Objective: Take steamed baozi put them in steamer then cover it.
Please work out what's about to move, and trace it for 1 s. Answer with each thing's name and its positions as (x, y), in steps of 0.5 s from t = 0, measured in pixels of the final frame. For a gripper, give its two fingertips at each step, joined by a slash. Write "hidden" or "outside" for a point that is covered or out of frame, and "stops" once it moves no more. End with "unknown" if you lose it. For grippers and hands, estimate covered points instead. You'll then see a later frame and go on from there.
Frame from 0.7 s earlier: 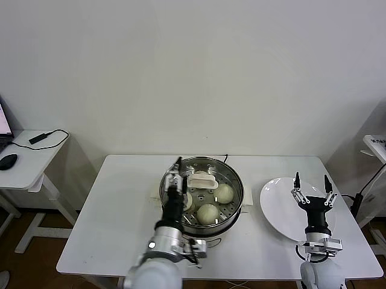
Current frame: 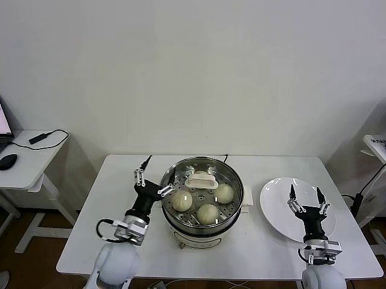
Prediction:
robot's left gripper: (153, 156)/(177, 170) (132, 159)/(159, 167) (120, 167)/(147, 172)
robot's right gripper: (321, 187)/(295, 184) (318, 196)/(293, 193) (319, 200)/(293, 197)

